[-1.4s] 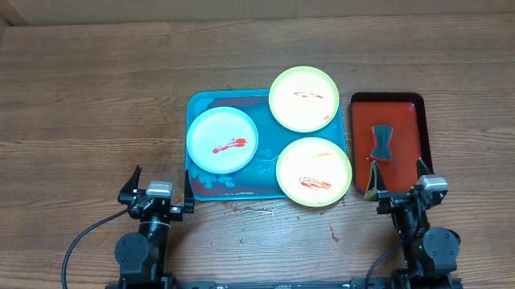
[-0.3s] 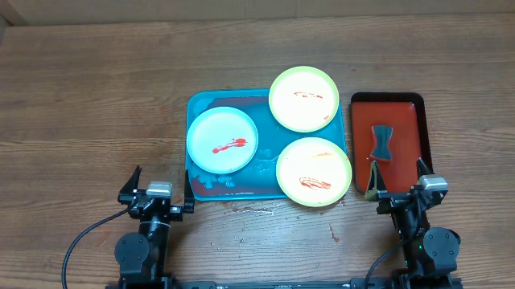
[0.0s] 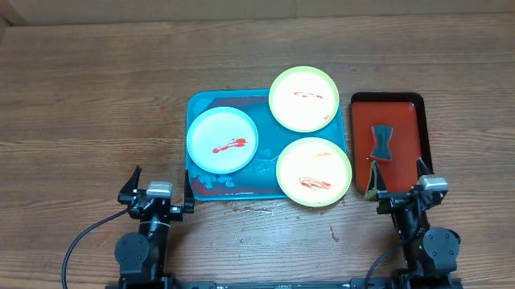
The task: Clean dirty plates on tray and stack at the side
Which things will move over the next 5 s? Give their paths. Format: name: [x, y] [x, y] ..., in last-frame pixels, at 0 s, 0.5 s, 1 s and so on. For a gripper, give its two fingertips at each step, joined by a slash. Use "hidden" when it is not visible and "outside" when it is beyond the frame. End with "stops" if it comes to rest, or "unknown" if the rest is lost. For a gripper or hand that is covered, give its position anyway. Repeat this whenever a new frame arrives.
robot's left gripper: [140, 168]/[185, 171] [136, 169]/[181, 171] [136, 169]/[181, 171] [134, 165]/[181, 168] [132, 134]/[181, 143] [144, 114]/[189, 125] [172, 111]/[213, 125] [183, 112]/[221, 125] [182, 111]/[217, 118] [185, 105]/[213, 114] [193, 111]/[212, 120]
robot's right gripper: [374, 162]/[417, 160] [374, 162]/[417, 160] [374, 162]/[417, 160] [376, 161]/[419, 158] [385, 148]/[432, 146] [367, 122]/[412, 120] [344, 118]/[382, 120] [339, 122]/[375, 124] [338, 120]/[374, 122] [340, 116]/[376, 118] [338, 119]/[374, 121]

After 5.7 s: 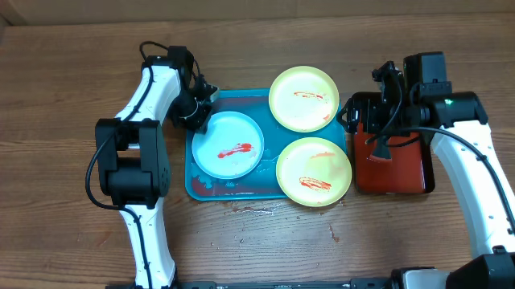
light blue plate: [228, 145] [230, 145] [239, 141] [237, 128] [236, 125] [236, 125] [236, 125] [239, 126] stops
red and dark green sponge: [381, 142] [381, 142] [381, 142] [381, 142] [381, 142] [381, 138] [358, 113] [270, 104] [262, 122] [251, 130] [235, 140]
robot's left gripper: [199, 132]/[205, 134] [202, 142]/[211, 141] [207, 139]/[208, 139] [204, 134]/[204, 134] [203, 132]/[203, 132] [203, 132]/[203, 132] [204, 132]/[204, 132] [207, 134]/[207, 134] stops
robot's right gripper: [338, 119]/[374, 122] [339, 119]/[373, 121] [353, 117]/[383, 126] [386, 130]/[401, 137] [380, 140]/[388, 143] [384, 146]/[384, 146] [365, 104]/[365, 104] [264, 101]/[264, 101] [265, 118]/[265, 118] [252, 122]/[252, 122] [227, 144]/[227, 144]

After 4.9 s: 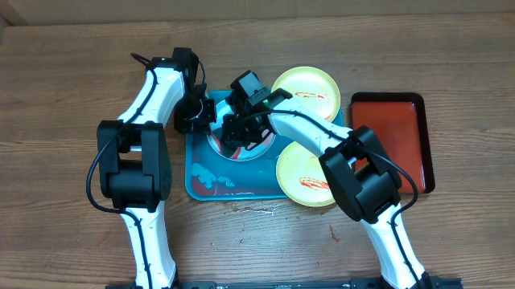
light blue plate: [241, 128] [246, 128] [230, 135] [231, 135] [236, 132] [236, 124] [234, 124] [232, 121] [221, 106] [218, 110] [211, 93]
red and dark green sponge: [229, 143] [258, 128] [251, 127] [245, 136] [248, 148] [254, 124] [250, 114] [258, 102] [286, 71] [338, 57] [372, 55]
robot's left gripper: [210, 133]/[210, 133] [213, 133]/[213, 133] [198, 145]/[198, 145] [197, 140]/[197, 140] [203, 137]/[203, 137] [203, 136]/[203, 136] [202, 136]/[202, 136] [201, 134]/[201, 134] [184, 106]/[184, 106] [182, 107]/[182, 107] [192, 94]/[192, 94]
robot's right gripper: [224, 144]/[224, 144] [261, 123]/[261, 123] [248, 120]/[248, 120] [231, 140]/[231, 140] [250, 150]/[250, 150] [262, 116]/[262, 116] [244, 113]/[244, 113] [233, 133]/[233, 133] [289, 66]/[290, 66] [348, 53]/[348, 53] [376, 54]/[376, 54]

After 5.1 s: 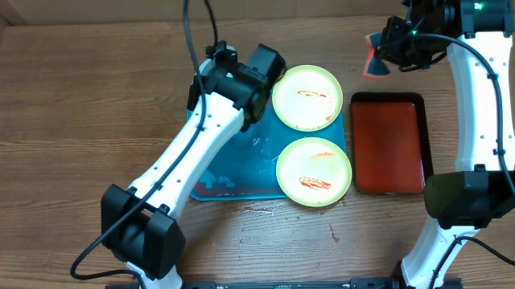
light blue plate: [209, 88] [217, 83] [233, 105] [205, 109] [175, 117] [151, 131] [130, 142] stops
red and dark green sponge: [375, 55] [378, 59] [378, 59] [378, 60] [378, 61] [379, 62] [379, 63] [380, 65] stops
robot's left gripper: [192, 91]/[192, 91] [204, 79]/[204, 79] [210, 92]/[210, 92] [178, 110]/[178, 110] [103, 133]/[104, 133] [106, 167]/[106, 166] [114, 170]/[128, 157] [167, 86]/[195, 80] [263, 94]/[279, 92] [268, 99]/[277, 97] [271, 97]/[271, 97]
robot's right gripper: [377, 55]/[377, 55] [380, 58]/[380, 58] [380, 58]/[381, 58] [381, 59]/[381, 59] [381, 59]/[381, 59] [381, 60]/[381, 60] [381, 61]/[381, 61] [382, 64]/[382, 64] stops

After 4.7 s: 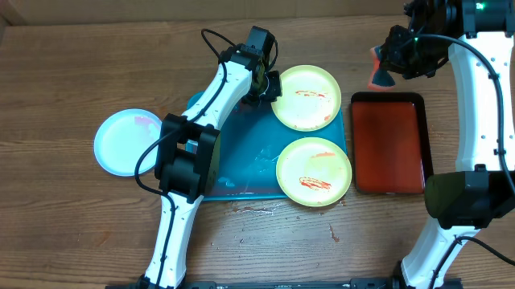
yellow-green plate: [306, 98] [297, 104] [255, 120] [258, 120] [261, 120] stops
red and dark green sponge: [381, 68] [381, 68] [381, 68] [380, 88] [380, 108] [368, 113] [328, 98] [272, 104] [251, 105] [251, 106] [262, 110]
robot's left gripper: [270, 98]/[274, 97] [261, 108]/[261, 108] [217, 119]/[227, 120] [228, 133]/[235, 132] [231, 125]/[231, 125] stops
robot's right gripper: [383, 66]/[383, 66] [383, 67]/[383, 67] [383, 67]/[383, 67] [383, 67]/[383, 67] [379, 87]/[379, 88] [380, 130]/[380, 130] [327, 91]/[327, 91] [267, 101]/[267, 101] [247, 101]/[247, 101] [254, 101]/[254, 101] [268, 109]/[268, 109]

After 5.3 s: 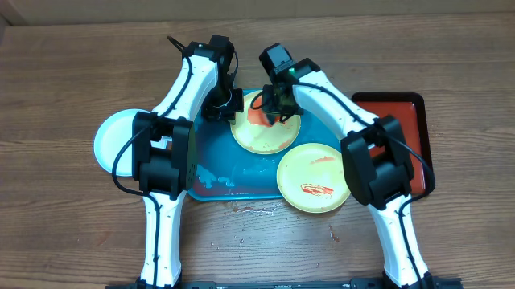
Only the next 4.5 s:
red and dark green sponge: [271, 112] [286, 119] [274, 123] [258, 129] [272, 131] [276, 115] [261, 114] [252, 130] [276, 129] [270, 116]
robot's right gripper: [281, 110]/[281, 110] [298, 116]/[298, 116] [284, 118]/[284, 118] [241, 133]/[241, 133] [276, 131]/[276, 131] [283, 108]/[283, 108] [259, 109]/[259, 109] [249, 135]/[249, 135] [283, 126]/[283, 126] [278, 105]/[278, 105]

